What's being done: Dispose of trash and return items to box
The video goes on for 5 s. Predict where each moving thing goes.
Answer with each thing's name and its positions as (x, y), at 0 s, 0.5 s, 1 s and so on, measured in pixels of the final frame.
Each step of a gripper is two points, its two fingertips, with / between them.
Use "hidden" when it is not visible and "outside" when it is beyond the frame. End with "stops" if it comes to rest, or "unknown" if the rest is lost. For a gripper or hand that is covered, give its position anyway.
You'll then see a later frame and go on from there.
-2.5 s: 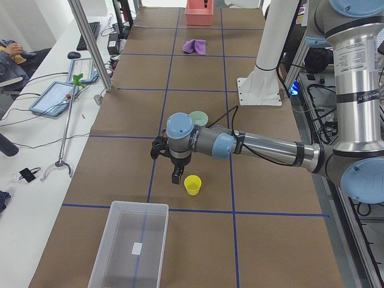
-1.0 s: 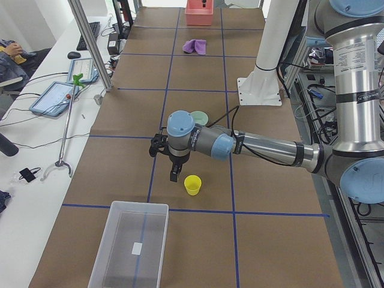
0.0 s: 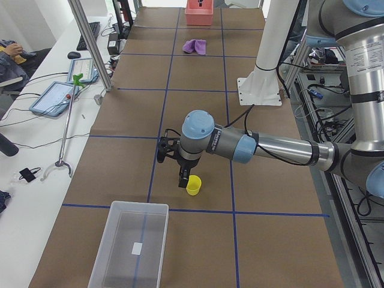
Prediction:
purple cloth: (194, 47) (194, 47) (194, 47) (195, 47) (195, 46) (191, 35) (189, 21) (194, 17) (200, 13) (204, 10) (204, 10)
robot's left gripper: (181, 184)/(184, 164) (183, 187)/(185, 166) (182, 187)/(184, 166) (180, 188)/(182, 167) (180, 187)/(182, 165) (169, 166)/(171, 146) (173, 123)/(172, 107) (178, 112)/(175, 98) (179, 114)/(177, 101) (189, 121)/(187, 109) (198, 132)/(196, 119)
robot's right gripper: (201, 9)/(199, 4) (198, 15)/(197, 10) (191, 37)/(191, 32) (191, 44)/(191, 40) (195, 45)/(195, 44) (192, 35)/(192, 35) (187, 11)/(187, 11) outside outside outside outside

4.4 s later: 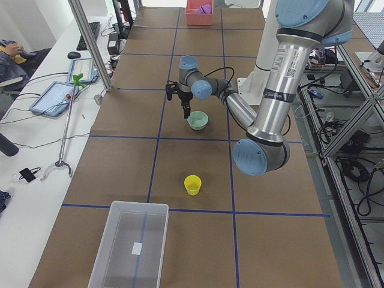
pale green bowl: (197, 120) (197, 120) (197, 120) (197, 119) (194, 112) hidden hidden hidden (135, 244) stops
robot's left gripper: (185, 119)/(183, 107) (196, 130)/(195, 118) (202, 132)/(200, 121) (204, 127)/(204, 122) (202, 122)/(202, 122) (177, 121)/(177, 121) (148, 190)/(148, 190) (131, 232)/(132, 231) (130, 239)/(132, 227) (136, 214)/(138, 191) (166, 185)/(165, 166)
robot's right gripper: outside outside (189, 2)/outside (187, 8)/(188, 4) (188, 9)/(188, 5) (184, 12)/(185, 9) (184, 18)/(184, 14) (184, 20)/(184, 16) stops

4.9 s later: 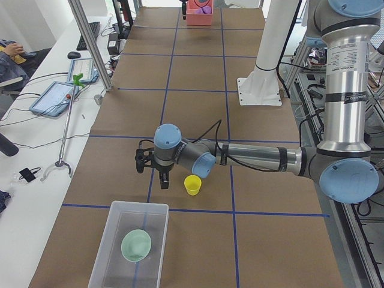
yellow cup: (193, 185) (193, 185) (193, 185) (193, 185) (191, 185) (190, 185) hidden hidden hidden (130, 251) (133, 255)
robot's left gripper: (161, 187)/(160, 167) (181, 193)/(180, 174) (187, 198)/(186, 180) (189, 202)/(188, 184) (190, 201)/(190, 185) (190, 194)/(190, 191) (191, 187)/(191, 186) (184, 175)/(184, 175) (145, 190)/(145, 190) (122, 248)/(123, 247) (132, 275)/(132, 274)

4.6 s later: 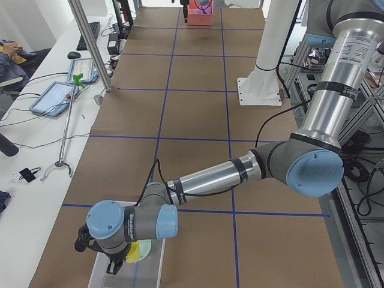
yellow cup: (130, 251) (134, 257) (139, 263) (143, 269) (142, 269) (141, 269) (140, 270) (141, 272) stops
robot's left gripper: (124, 259)/(124, 258) (135, 277)/(135, 277) (139, 277)/(139, 277) (140, 277)/(140, 276) (141, 276)/(141, 275) (133, 273)/(137, 257) (116, 250)/(122, 229) (118, 192)/(124, 173) (143, 147)/(148, 131) (155, 153)/(162, 136) (158, 149)/(165, 133)

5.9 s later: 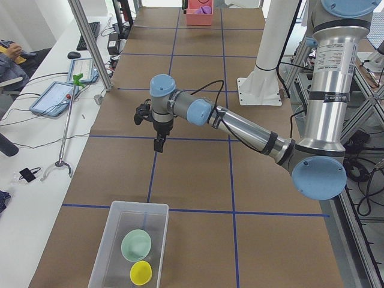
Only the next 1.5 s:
robot's left gripper: (160, 152)/(167, 136) (163, 163)/(170, 147) (164, 164)/(170, 147) (161, 160)/(168, 143)

